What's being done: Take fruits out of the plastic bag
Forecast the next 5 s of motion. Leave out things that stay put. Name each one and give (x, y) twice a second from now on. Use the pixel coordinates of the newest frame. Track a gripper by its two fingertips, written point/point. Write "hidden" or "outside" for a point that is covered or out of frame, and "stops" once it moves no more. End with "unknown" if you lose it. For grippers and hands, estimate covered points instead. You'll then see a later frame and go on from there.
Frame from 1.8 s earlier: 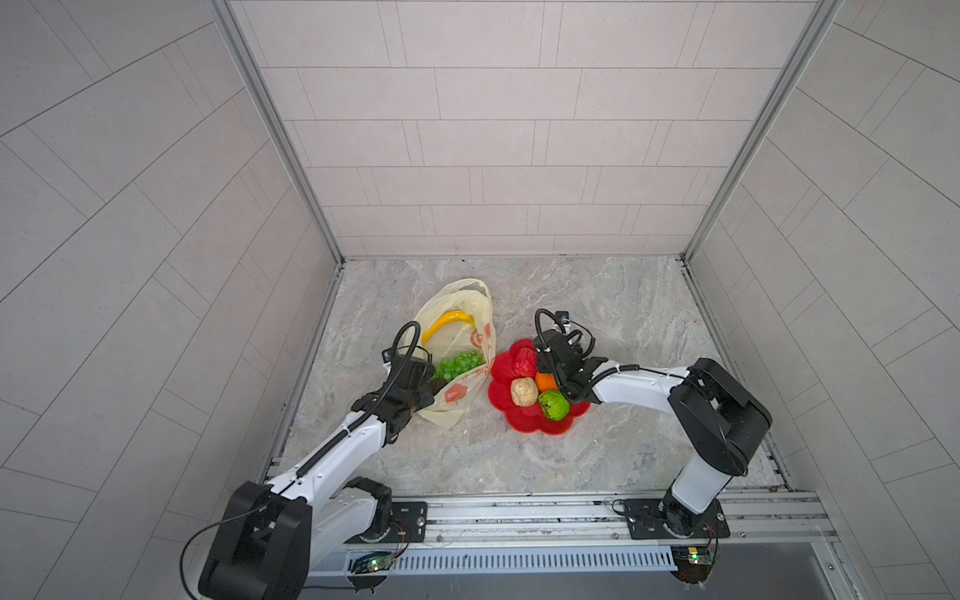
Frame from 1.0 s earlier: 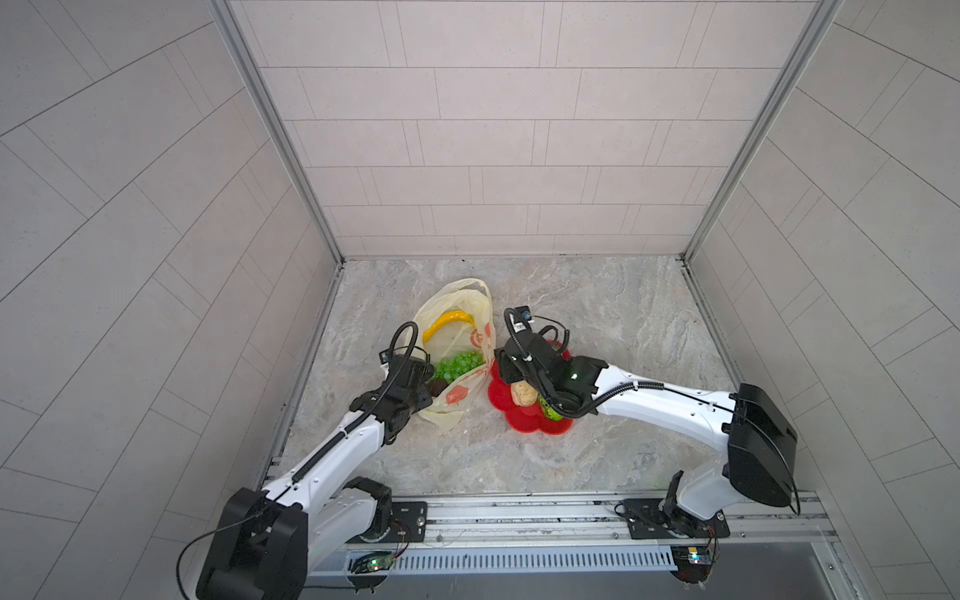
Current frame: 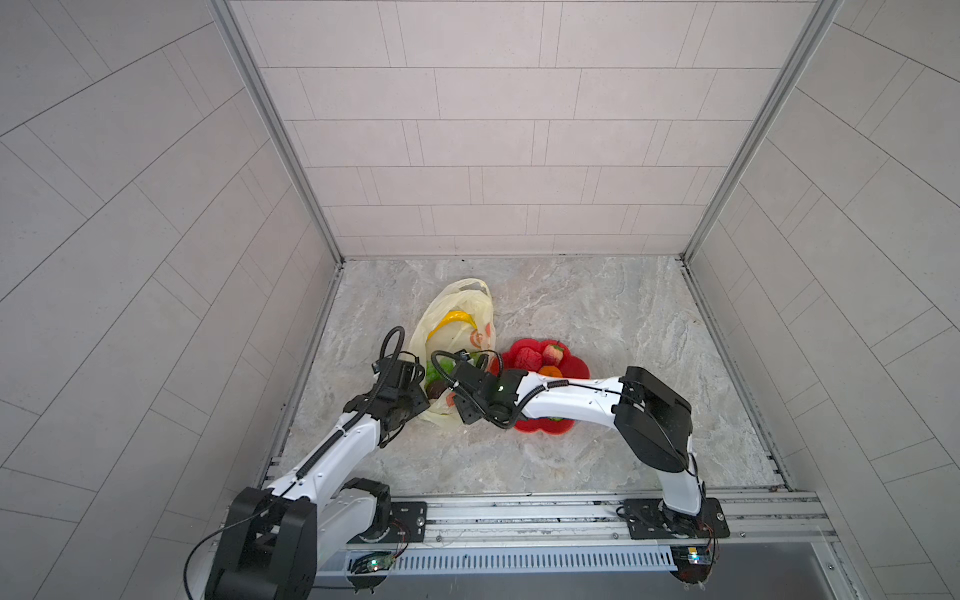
dark avocado: (434, 390) (434, 394) hidden hidden hidden (446, 388) (463, 380) (536, 357) (572, 370) stops
right gripper: (456, 408)/(453, 388) (445, 403)/(439, 385) (430, 405)/(423, 387) (430, 406)/(425, 388) (429, 406)/(425, 388) (443, 400)/(438, 381) (465, 390)/(460, 370) (536, 369)/(534, 347) (571, 382)/(571, 359) stops

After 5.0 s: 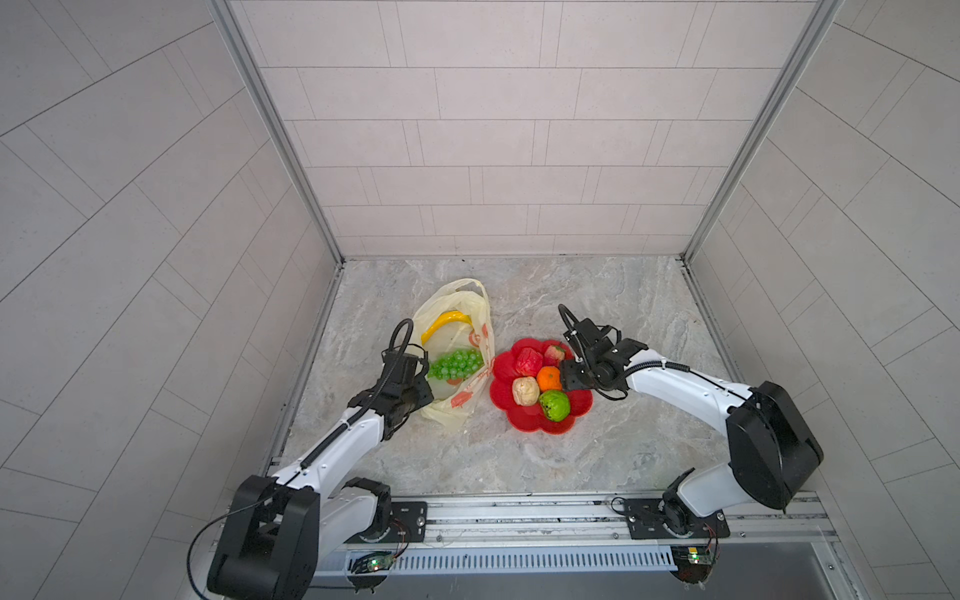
yellow banana: (446, 321) (446, 321) (446, 321) (445, 321) (445, 321) (446, 321) (446, 321) (446, 321) (453, 325) (454, 339) (466, 340)
right gripper: (570, 385)/(570, 360) (524, 370)/(522, 347) (479, 354)/(473, 334) (462, 345)/(457, 325) (461, 337)/(456, 318) (462, 332)/(458, 317) (462, 330)/(458, 318) (463, 331)/(459, 319) (472, 334)/(467, 322) (480, 346)/(475, 333) (497, 346)/(492, 334)

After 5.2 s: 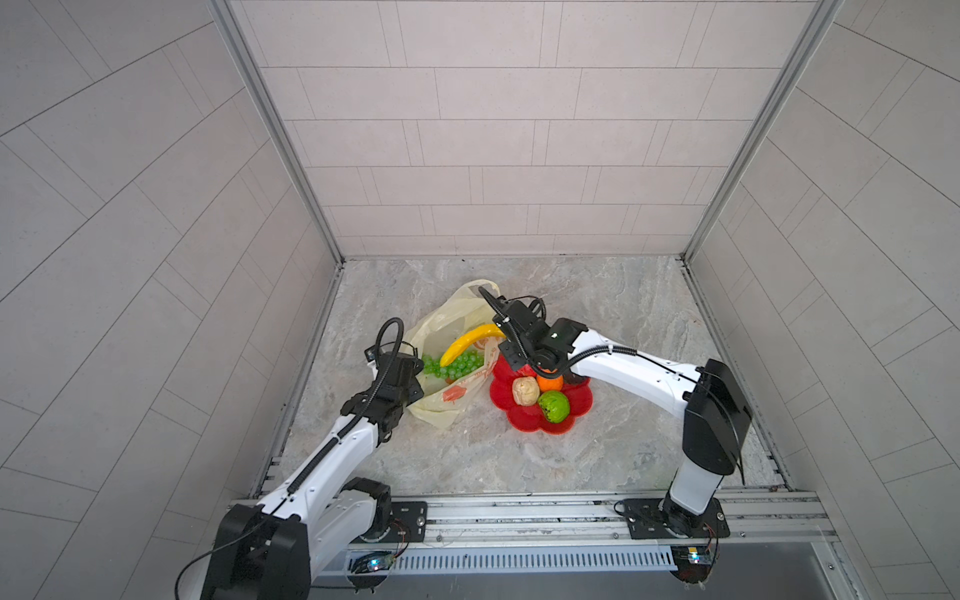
yellow banana: (474, 336) (519, 336) (519, 342) (519, 349) (518, 355) (516, 359) (515, 364) (523, 370) (528, 372) stops
right gripper: (506, 342)/(501, 330) (550, 340)/(547, 328) (547, 345)/(542, 333) (543, 349)/(537, 338) (539, 353)/(531, 343) (534, 355)/(525, 346) (531, 361)/(522, 352) (530, 374)/(529, 361) (517, 382)/(519, 365) (500, 387)/(495, 370) (477, 382)/(468, 364)

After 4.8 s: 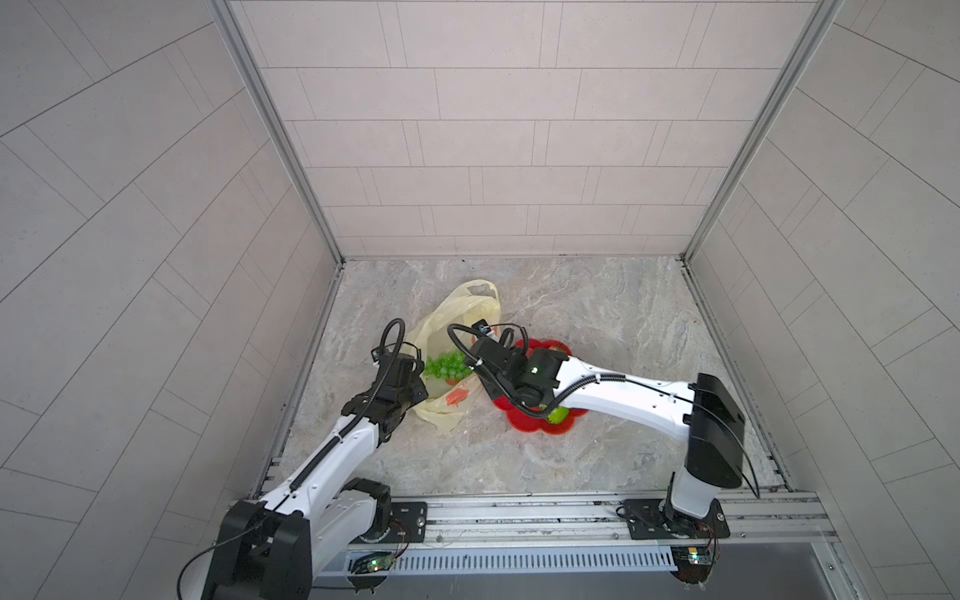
green grape bunch: (453, 366) (453, 367) (453, 367) (453, 367) (453, 367) (453, 367) (453, 366) (458, 358) (489, 354) (518, 354) (538, 372)
right gripper: (489, 390)/(482, 372) (459, 369)/(449, 351) (454, 360)/(444, 343) (456, 363)/(446, 348) (458, 361)/(449, 351) (458, 360)/(451, 352) (462, 360)/(456, 352) (468, 349)/(462, 342) (483, 348)/(477, 340) (519, 349)/(513, 342) (550, 363)/(545, 355)

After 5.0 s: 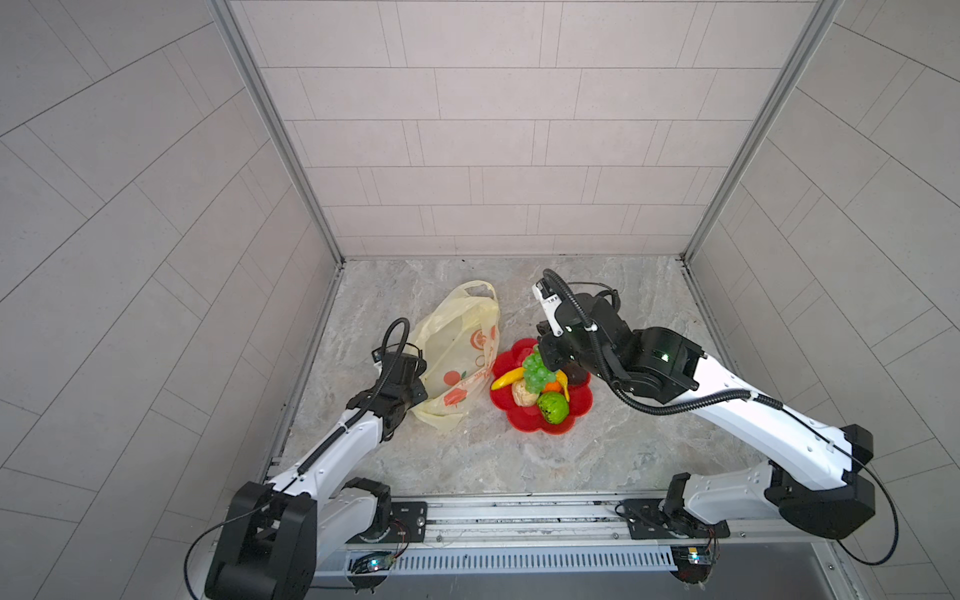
pale yellow plastic bag: (456, 352) (456, 352) (456, 352) (456, 352) (456, 352) (456, 352) (456, 352) (456, 352) (456, 352) (477, 336) (513, 309)
green grape bunch: (538, 372) (546, 390) (528, 394) (509, 388) (506, 390) (525, 408) (528, 410) (530, 412) stops
left gripper: (425, 382)/(420, 379) (423, 382)/(418, 379) (423, 382)/(418, 379) (423, 382)/(418, 379) (423, 382)/(418, 379) (423, 382)/(418, 379) (423, 382)/(418, 379) (423, 382)/(418, 379) (424, 382)/(419, 379) (443, 359)/(438, 356) (473, 321)/(468, 318)
right gripper: (550, 363)/(545, 355) (555, 382)/(549, 375) (533, 388)/(526, 381) (513, 384)/(507, 376) (518, 393)/(511, 385) (537, 408)/(531, 400) (543, 408)/(537, 400) (546, 410)/(540, 401) (549, 412)/(540, 399) (565, 410)/(557, 394) (590, 406)/(585, 388)

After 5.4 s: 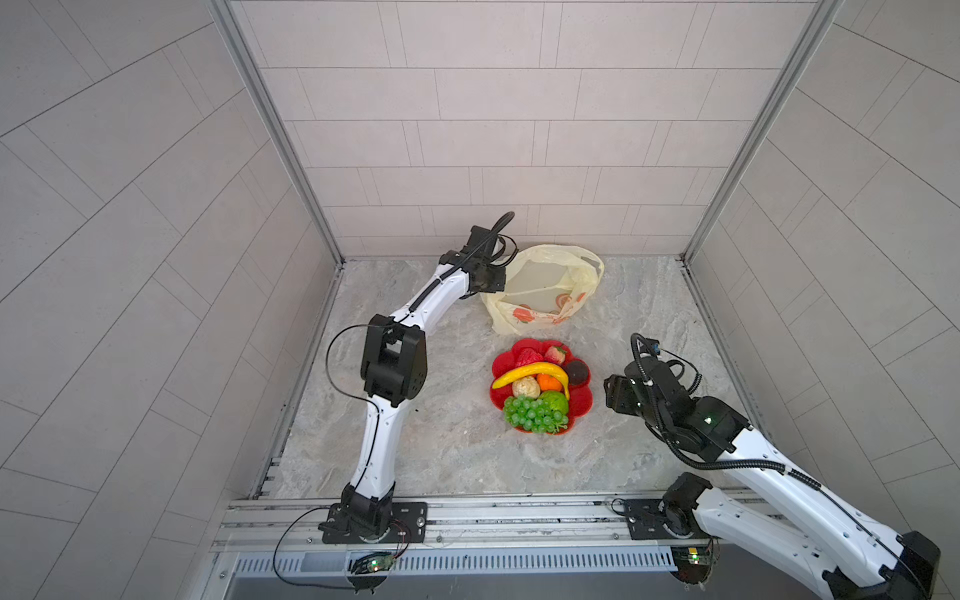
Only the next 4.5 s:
dark avocado: (574, 372) (574, 372) (574, 372) (574, 372) (574, 372) (567, 369) (556, 360) (545, 345) stops
yellow banana: (531, 374) (531, 374) (531, 374) (531, 374) (531, 374) (526, 375) (515, 367) (504, 349) stops
green grape bunch: (535, 414) (535, 414) (535, 414) (535, 414) (535, 414) (533, 418) (524, 410) (511, 390) stops
red flower-shaped bowl: (540, 385) (540, 385) (540, 385) (540, 385) (540, 385) (534, 386) (523, 379) (513, 361) stops
left gripper: (497, 289)/(492, 286) (490, 294)/(480, 288) (478, 309)/(464, 301) (452, 358)/(434, 349) (446, 365)/(431, 355) (444, 367)/(429, 357) (444, 367)/(429, 357) (444, 367)/(429, 357) (441, 367)/(426, 357) (435, 355)/(418, 346)
right gripper: (610, 403)/(607, 384) (603, 410)/(600, 392) (595, 415)/(592, 400) (586, 415)/(584, 402) (582, 414)/(582, 403) (575, 411)/(575, 403) (563, 400)/(563, 392) (549, 381)/(549, 374) (552, 382)/(552, 369) (597, 366)/(598, 351)

